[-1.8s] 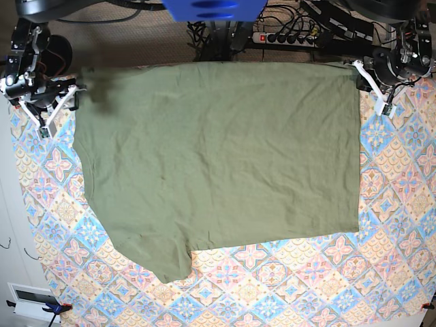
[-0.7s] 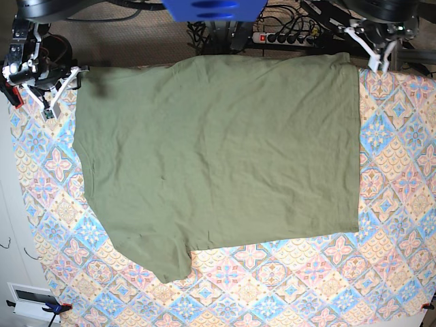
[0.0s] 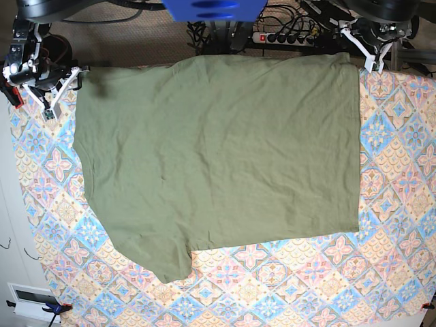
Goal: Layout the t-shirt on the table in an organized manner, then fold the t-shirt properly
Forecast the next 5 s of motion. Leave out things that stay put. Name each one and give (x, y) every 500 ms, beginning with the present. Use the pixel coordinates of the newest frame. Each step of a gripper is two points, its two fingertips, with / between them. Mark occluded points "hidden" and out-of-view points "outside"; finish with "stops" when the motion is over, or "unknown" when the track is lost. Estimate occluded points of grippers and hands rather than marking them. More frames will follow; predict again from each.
robot's left gripper: (360, 40)/(339, 37) (347, 54)/(326, 51) (335, 50)/(325, 49) (335, 40)/(335, 40) (348, 54)/(347, 54) (347, 55)/(347, 55) (347, 56)/(347, 56) (348, 56)/(347, 56) (348, 57)/(347, 57) (348, 57)/(347, 57) (354, 77)/(353, 77)
robot's right gripper: (79, 76)/(63, 80) (79, 77)/(63, 80) (79, 76)/(63, 80) (79, 77)/(63, 80) (79, 77)/(63, 80) (79, 89)/(61, 92) (82, 75)/(60, 78) (93, 73)/(69, 77) (91, 75)/(69, 78) (86, 74)/(85, 75) (78, 81)/(78, 81)

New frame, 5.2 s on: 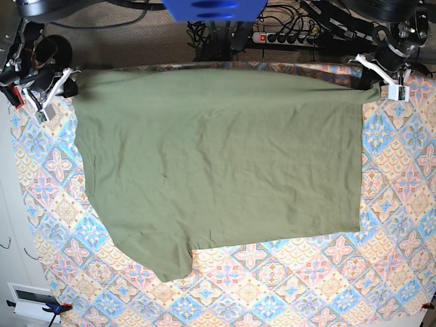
green t-shirt: (215, 161) (214, 171) (214, 178) (216, 178) (217, 178) stops
robot's left gripper: (359, 85)/(359, 85) (358, 108)/(358, 108) (359, 117)/(358, 117) (355, 120)/(354, 120) (362, 119)/(345, 123) (361, 119)/(343, 121) (360, 115)/(342, 117) stops
robot's right gripper: (75, 86)/(75, 86) (69, 118)/(68, 118) (71, 126)/(71, 126) (79, 135)/(76, 135) (78, 112)/(65, 116) (98, 95)/(86, 100) (112, 88)/(100, 92) (119, 92)/(107, 95) (126, 99)/(120, 100) (114, 111)/(113, 111) (108, 152)/(108, 152)

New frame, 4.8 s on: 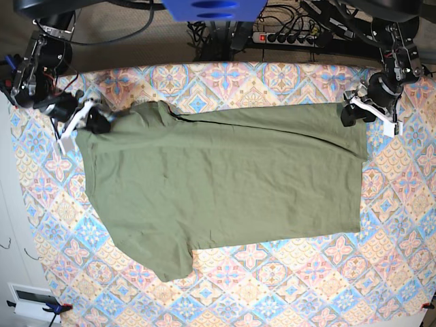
robot's left gripper: (360, 115)/(342, 117) (359, 115)/(341, 117) (359, 115)/(341, 117) (356, 112)/(339, 114) (364, 134)/(347, 137) (386, 179)/(370, 185) (366, 172)/(349, 176) (376, 107)/(359, 112) (359, 101)/(346, 110) (342, 109)/(342, 109) (349, 110)/(348, 110)
robot's right gripper: (109, 123)/(109, 123) (113, 165)/(112, 165) (104, 132)/(103, 132) (92, 145)/(78, 148) (124, 126)/(111, 135) (118, 157)/(104, 164) (111, 168)/(96, 177) (104, 132)/(89, 141) (106, 129)/(91, 138) (105, 119)/(91, 128) (80, 101)/(63, 103)

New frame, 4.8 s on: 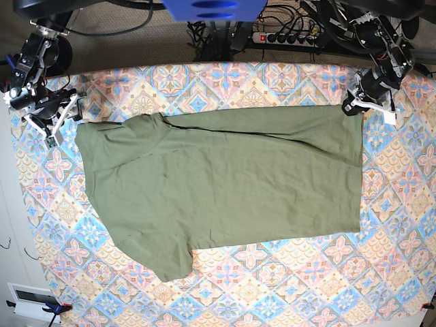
green t-shirt: (218, 182) (219, 182) (221, 181) (222, 181) (222, 180) (226, 170) (226, 160) (221, 154) (217, 147) stops
robot's left gripper: (343, 108)/(343, 108) (348, 109)/(348, 109) (348, 108)/(348, 109) (348, 108)/(348, 109) (347, 107)/(347, 108) (355, 90)/(354, 91) (344, 85)/(344, 86) (344, 73)/(343, 73) (349, 70)/(348, 71) (353, 67)/(339, 70) (375, 68)/(357, 69)
robot's right gripper: (79, 110)/(64, 115) (94, 117)/(80, 117) (93, 117)/(79, 117) (100, 119)/(86, 118) (95, 118)/(91, 117) (92, 109)/(90, 109) (80, 89)/(78, 89) (80, 83)/(78, 83) (80, 80)/(78, 80) (76, 79)/(65, 80) (73, 95)/(61, 97)

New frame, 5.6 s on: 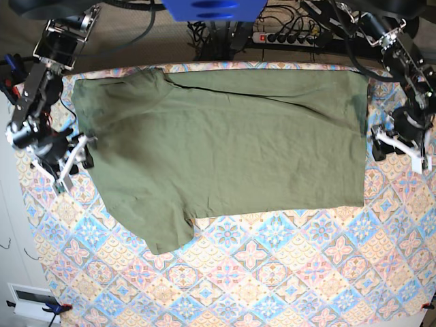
green t-shirt: (217, 147) (217, 147) (217, 147) (216, 146) (215, 145) (214, 144) (214, 143) (215, 143) (214, 143) (210, 143) (205, 134)
robot's left gripper: (392, 144)/(373, 149) (386, 187)/(368, 193) (366, 191)/(350, 199) (345, 193)/(344, 194) (352, 188)/(351, 189) (353, 181)/(352, 181) (353, 181)/(352, 181) (353, 180)/(352, 181) (350, 182)/(348, 183) (349, 183)/(348, 183) (351, 169)/(350, 169)
robot's right gripper: (90, 157)/(78, 162) (108, 178)/(96, 183) (107, 176)/(95, 181) (105, 185)/(93, 190) (123, 199)/(112, 205) (116, 194)/(105, 198) (118, 193)/(103, 197) (120, 194)/(118, 195) (121, 195)/(121, 195) (102, 201)/(102, 201) (90, 186)/(90, 186)

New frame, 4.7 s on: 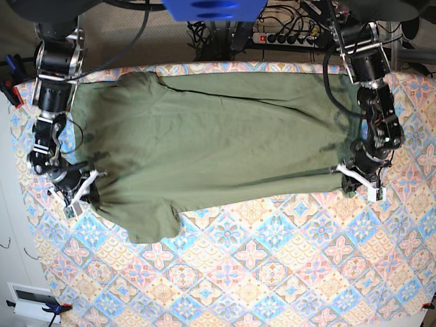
green t-shirt: (208, 142) (203, 129) (204, 123) (204, 121) (204, 121) (204, 121) (204, 121) (205, 121) (204, 122) (206, 119) (212, 115)
robot's left gripper: (346, 184)/(345, 184) (358, 156)/(357, 156) (358, 129)/(357, 129) (359, 120)/(346, 120) (363, 126)/(351, 128) (358, 136)/(345, 139) stops
robot's right gripper: (97, 195)/(96, 195) (88, 177)/(87, 177) (87, 156)/(87, 156) (90, 148)/(80, 152) (81, 170)/(68, 176) (104, 180)/(92, 186) (117, 196)/(106, 200) (140, 193)/(130, 196) (130, 201)/(130, 201) (111, 170)/(110, 170) (94, 117)/(93, 117)

